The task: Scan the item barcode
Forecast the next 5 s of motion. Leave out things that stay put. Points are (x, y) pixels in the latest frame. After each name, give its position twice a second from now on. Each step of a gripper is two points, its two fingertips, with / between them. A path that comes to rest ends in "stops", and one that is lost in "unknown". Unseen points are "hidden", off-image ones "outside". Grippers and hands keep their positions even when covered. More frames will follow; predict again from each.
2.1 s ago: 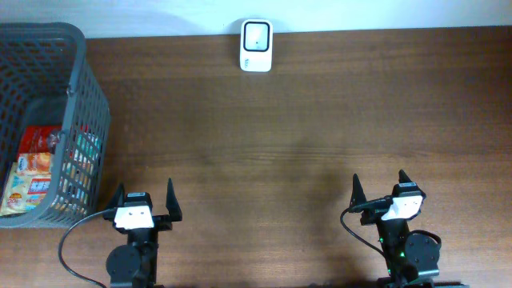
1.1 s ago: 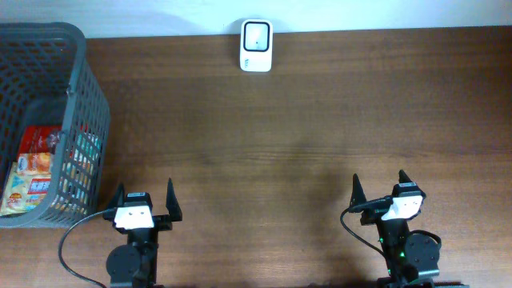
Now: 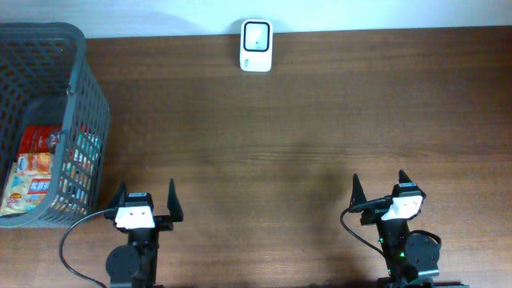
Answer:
small orange tissue pack: (34, 163) (34, 163) hidden (34, 163) (34, 163) (34, 163) (62, 133) (122, 67) (167, 85) (208, 115) (239, 138)
left gripper: (124, 182)/(172, 178) (140, 158)/(199, 186) (95, 95)/(169, 109) outside outside outside (63, 119)/(68, 146) (117, 51)/(124, 86) (133, 33)/(146, 64) (144, 23)/(161, 48) (152, 16)/(173, 36)

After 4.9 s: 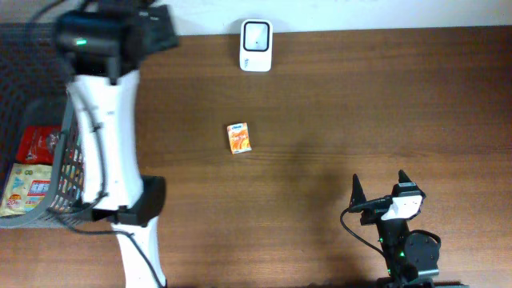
yellow snack bag: (34, 190) (34, 190) (34, 190) (37, 183) (120, 95) (244, 125) (279, 134) stops
red snack packet: (42, 146) (42, 146) (42, 146) (49, 132) hidden (48, 129) (48, 129) (48, 129) (48, 129) (37, 111) (8, 67)
left gripper: (152, 16)/(173, 36) outside (38, 164)/(50, 182) (40, 161)/(48, 168) (117, 86)/(121, 100) (242, 111)/(251, 114) (270, 105)/(290, 108) (80, 74)/(95, 84) (21, 90)/(33, 105) (50, 116)/(58, 138) outside

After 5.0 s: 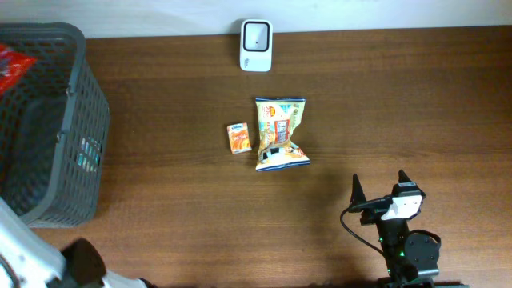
red snack packet: (8, 67) (294, 78) (333, 142) stops
small teal tissue pack: (89, 154) (89, 154) (89, 154) (89, 154) (89, 154) (89, 154) (76, 141) (31, 92) (99, 109) (166, 126) (220, 140)
left gripper: outside (286, 83)/(291, 91) (328, 134)/(338, 138) (200, 8)/(210, 34) outside (58, 126)/(61, 151) (58, 131)/(61, 152) (20, 80)/(26, 103) (82, 77)/(92, 98) (143, 75)/(158, 92) (174, 62)/(194, 83)

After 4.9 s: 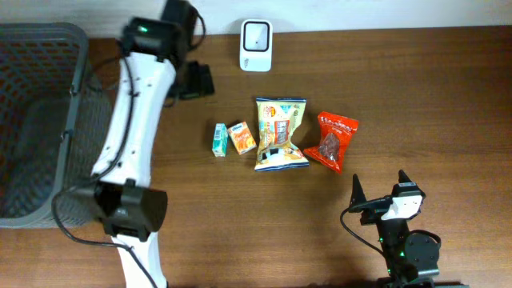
red snack packet: (333, 142) (333, 142) (333, 142) (333, 142) (333, 142) (333, 142) (332, 143) (308, 117) (344, 146) (353, 151) (351, 150)
left gripper: (192, 74)/(211, 88) (122, 28)/(141, 68) stops
right gripper: (355, 174)/(402, 170) (354, 177)/(398, 169) (346, 193)/(382, 166) (340, 160)/(384, 139) (321, 153)/(362, 140) (302, 146)/(340, 141) (308, 152)/(320, 149) (304, 118)/(312, 114) (355, 151)/(354, 143) (365, 145)/(372, 141) (370, 133)/(391, 130)

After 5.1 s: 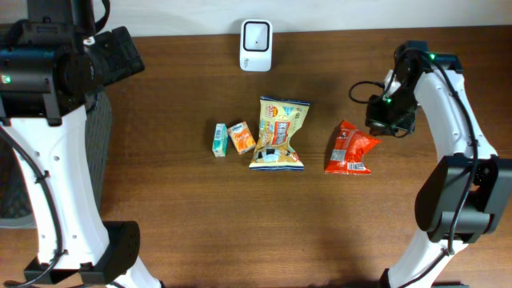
red snack packet: (350, 150) (355, 158) (348, 154) (341, 149) (342, 151) (349, 151) (368, 145) (380, 145) (403, 147) (409, 145) (409, 145)
right gripper: (371, 131)/(395, 128) (350, 152)/(370, 152) (345, 145)/(365, 146) (340, 138)/(360, 141) (343, 134)/(364, 137) (353, 133)/(374, 137) (363, 134)/(388, 138) (348, 127)/(382, 130) (363, 126)/(396, 136) (295, 145)/(313, 132) (292, 157)/(301, 145)

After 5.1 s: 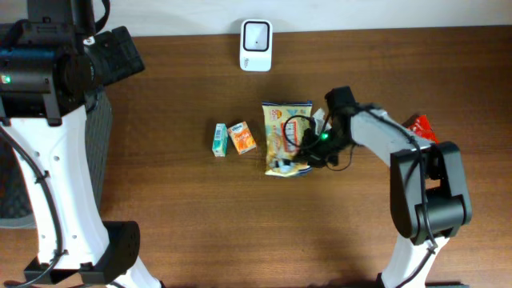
yellow snack bag: (288, 138) (370, 129) (329, 120) (343, 117) (347, 114) (318, 127) (298, 142) (297, 140) (301, 132) (339, 131) (350, 137)
right gripper: (296, 158)/(304, 148) (358, 136)/(366, 132) (309, 145)/(317, 139) (323, 136)/(331, 131) (322, 140)/(329, 133) (301, 151)/(309, 144) (284, 151)/(293, 145) (272, 164)/(280, 156) (288, 150)/(296, 144) (345, 156)/(349, 149) (332, 142)/(352, 137)

